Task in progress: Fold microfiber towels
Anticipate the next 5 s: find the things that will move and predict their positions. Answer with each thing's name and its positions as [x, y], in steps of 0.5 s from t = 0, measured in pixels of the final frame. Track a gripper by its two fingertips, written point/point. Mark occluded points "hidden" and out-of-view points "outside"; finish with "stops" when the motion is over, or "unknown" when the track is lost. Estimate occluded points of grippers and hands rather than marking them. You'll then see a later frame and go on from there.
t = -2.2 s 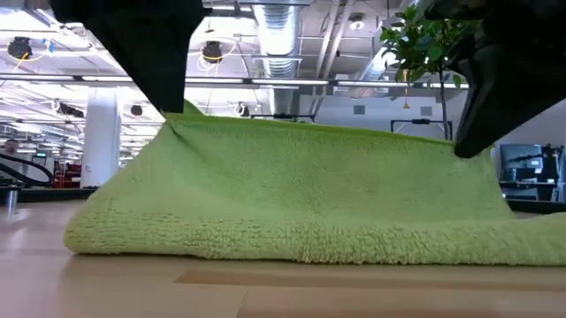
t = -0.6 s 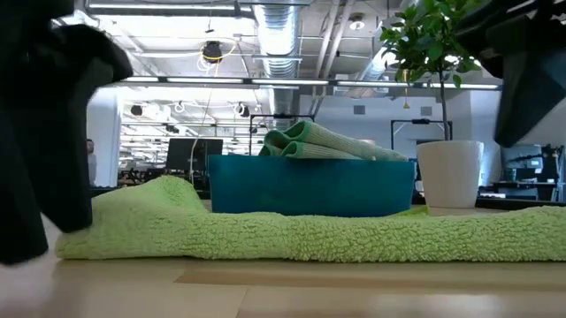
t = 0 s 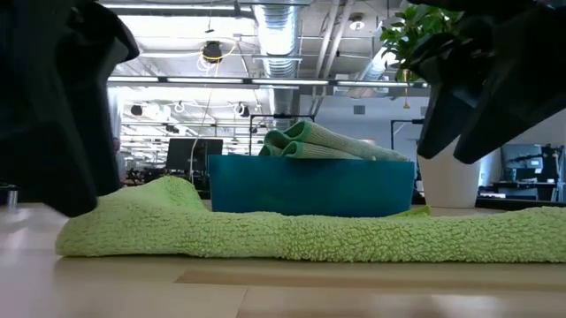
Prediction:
lime green microfiber towel: [318, 228] [320, 230] [333, 230] [366, 214] [402, 206] [437, 191] [459, 203] [467, 222] [469, 226] [469, 228] [471, 232]
robot's left gripper: [119, 189]/[98, 206] [130, 212]/[121, 232] [140, 225]/[140, 226] [250, 169]/[250, 169] [331, 143]/[331, 143] [408, 113]/[408, 113] [442, 96]/[444, 96] [427, 106]/[438, 101] [393, 160]/[400, 162] [426, 160]/[442, 161] [465, 186]/[490, 193]
robot's right gripper: [468, 158]/[427, 152] [487, 248]/[437, 225] [487, 246]/[437, 223] [486, 245]/[436, 222] [491, 185]/[440, 172] [520, 80]/[474, 89] [544, 74]/[492, 85] [557, 70]/[498, 82] [558, 98]/[494, 101] outside/[511, 97] outside/[510, 97]

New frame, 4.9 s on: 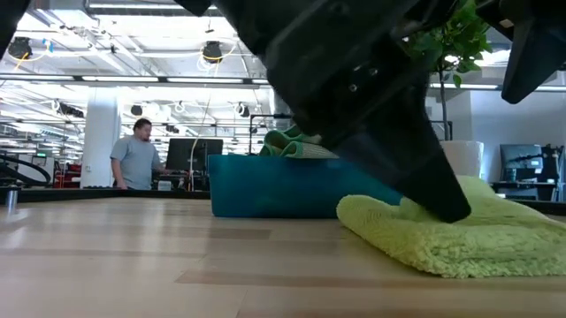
lime green microfiber towel: [471, 233] [472, 228] [472, 226] [480, 222] [487, 221] [491, 225] [491, 225] [491, 227] [482, 226] [471, 225] [422, 166]
robot's left gripper: [440, 201]/[460, 211] [517, 133]/[553, 131] [426, 147]/[438, 148] [428, 194]/[445, 210] [505, 176]/[539, 187] [519, 75]/[561, 66] [428, 15]/outside [418, 16]/outside [419, 16]/outside [419, 14]/outside outside
robot's right gripper: outside/[510, 97] outside/[510, 96] outside/[510, 97] outside/[510, 96] outside/[510, 97] outside/[520, 92] outside/[528, 120] outside/[498, 246] outside/[488, 243] [508, 265]/[503, 262] [460, 145]/[457, 144]

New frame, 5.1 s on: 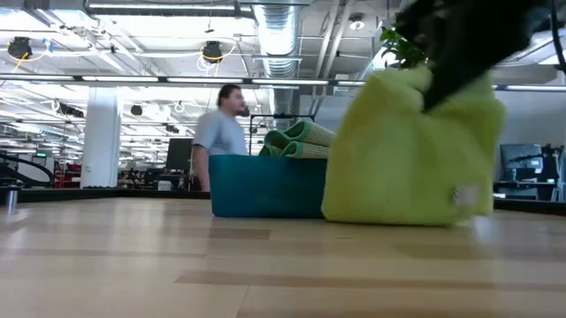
lime green microfiber towel: [410, 152] [370, 120] [362, 126] [363, 122] [348, 115] [346, 125] [344, 134] stops
robot's left gripper: outside outside outside [329, 11]/outside [313, 26]/[323, 18] [297, 32]/[306, 28] [278, 46]/[285, 45] [260, 51]/[268, 51] [255, 3]/[257, 3] [240, 21]/[240, 21] [215, 35]/[215, 35]
robot's right gripper: [433, 117]/[431, 117] [362, 81]/[362, 81] [350, 107]/[349, 107] [354, 82]/[353, 82] [340, 87]/[339, 87] [325, 129]/[323, 128] [328, 148]/[323, 142] [340, 123]/[327, 113] [372, 30]/[368, 30] outside outside

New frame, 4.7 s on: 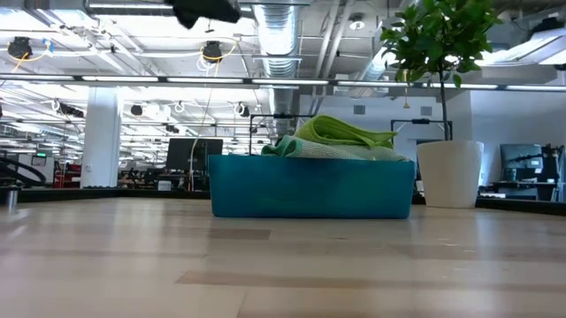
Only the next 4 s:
robot's left gripper: [242, 18]/[242, 18] [195, 39]/[195, 39] [157, 45]/[157, 45] [151, 75]/[151, 75] [152, 77]/[152, 77] [153, 83]/[153, 83] stops
robot's right gripper: outside outside [482, 7]/[480, 8] [478, 40]/[476, 41] [474, 55]/[472, 56] stops

